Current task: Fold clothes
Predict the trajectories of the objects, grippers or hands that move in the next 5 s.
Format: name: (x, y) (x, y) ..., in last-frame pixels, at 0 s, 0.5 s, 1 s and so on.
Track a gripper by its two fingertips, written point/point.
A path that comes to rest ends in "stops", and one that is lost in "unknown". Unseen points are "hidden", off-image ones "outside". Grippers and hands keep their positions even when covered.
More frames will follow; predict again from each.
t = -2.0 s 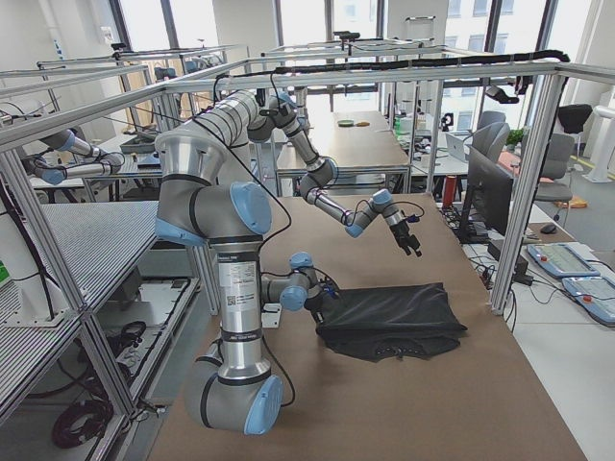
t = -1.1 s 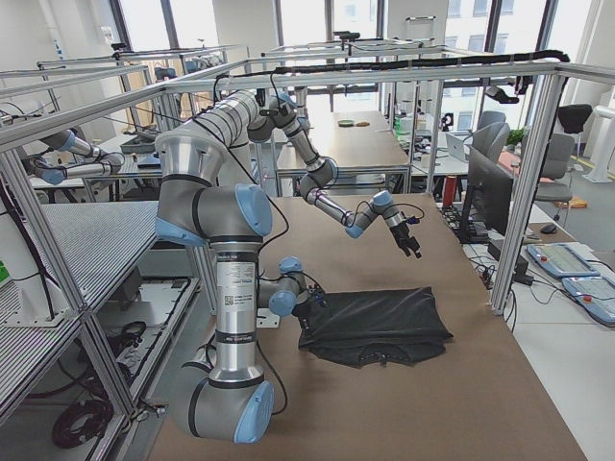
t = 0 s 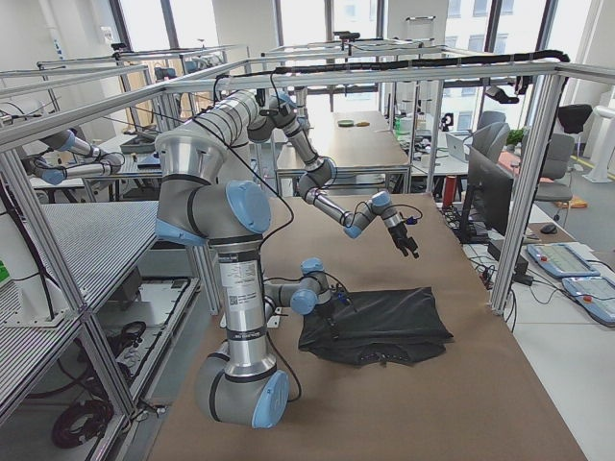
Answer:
left gripper: (334, 338)/(338, 336) (333, 337)/(337, 335) (333, 336)/(336, 334) (332, 335)/(335, 333) (332, 341)/(336, 339) (336, 344)/(339, 342) (342, 344)/(346, 342) (355, 344)/(359, 342) (373, 344)/(376, 342) (390, 345)/(394, 343) (373, 347)/(378, 345)

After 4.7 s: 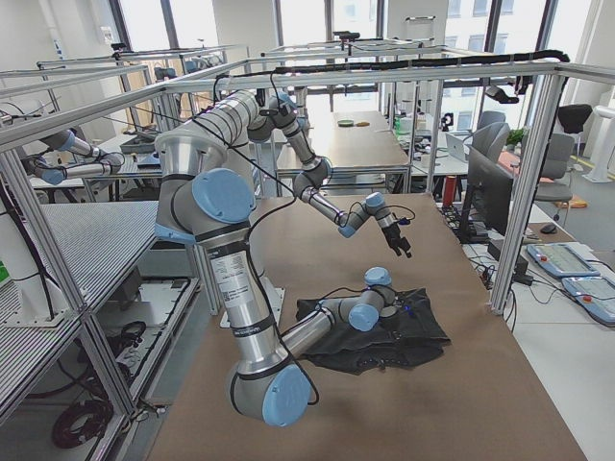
left gripper: (396, 345)/(400, 343) (363, 348)/(368, 347) (329, 350)/(337, 350) (312, 353)/(320, 354) (304, 355)/(313, 357) (297, 357)/(306, 360) (296, 355)/(302, 357) (293, 348)/(297, 349) (288, 345)/(292, 346) (283, 342)/(287, 343) (281, 341)/(284, 342)
right gripper: (400, 255)/(410, 257) (400, 255)/(410, 257) (400, 255)/(410, 257) (400, 256)/(410, 258) (400, 256)/(410, 258) (400, 256)/(410, 258) (401, 257)/(411, 258) (398, 257)/(409, 259) (362, 268)/(372, 269) (319, 280)/(329, 280) (295, 291)/(303, 290)

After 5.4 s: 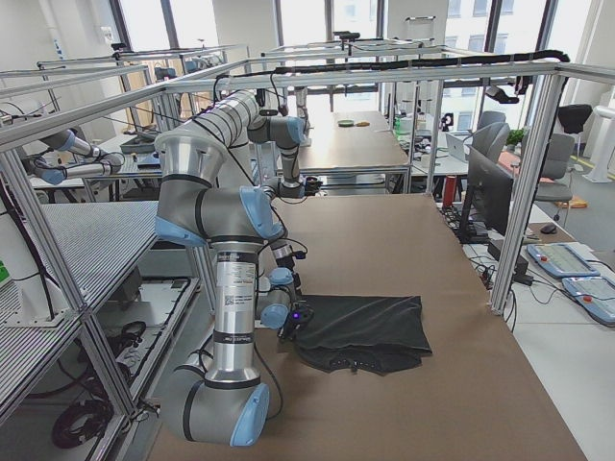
black T-shirt: (359, 330) (359, 329) (361, 329) (370, 330) (379, 331) (387, 331) stops
left gripper: (281, 341)/(284, 342) (281, 339)/(285, 339) (293, 336)/(297, 336) (327, 333)/(331, 333) (361, 329)/(365, 330) (393, 329)/(398, 330) (418, 340)/(424, 342) (425, 343)/(432, 344) (393, 330)/(398, 328) (384, 327)/(389, 325) (394, 332)/(399, 330)
right gripper: (292, 297)/(301, 296) (292, 291)/(297, 291) (303, 288)/(307, 288) (339, 289)/(343, 289) (375, 290)/(379, 290) (404, 289)/(410, 288) (412, 278)/(423, 276) (417, 268)/(432, 264) (417, 259)/(432, 256) (415, 251)/(431, 248) (412, 246)/(428, 242)

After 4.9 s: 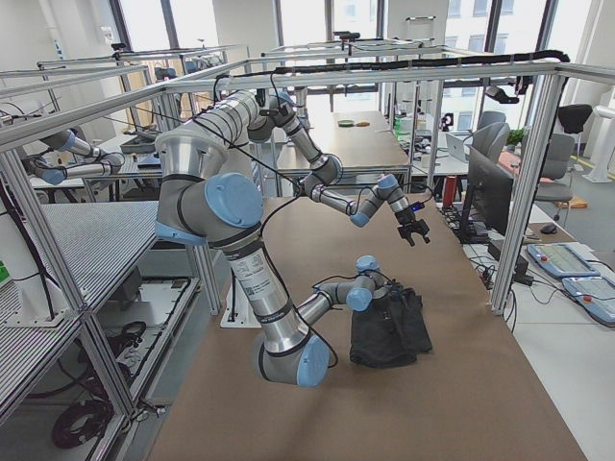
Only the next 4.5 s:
left gripper: (388, 329)/(393, 327) (415, 340)/(419, 338) (410, 329)/(415, 327) (406, 317)/(411, 315) (414, 318)/(418, 316) (423, 321)/(427, 319) (435, 321)/(439, 319) (449, 320)/(453, 318) (485, 368)/(491, 361) (526, 425)/(533, 413)
right gripper: (412, 246)/(429, 242) (411, 246)/(428, 243) (411, 247)/(428, 244) (411, 248)/(428, 245) (411, 249)/(428, 246) (411, 249)/(428, 246) (411, 249)/(428, 245) (411, 246)/(428, 242) (408, 224)/(419, 223) (404, 198)/(409, 200)

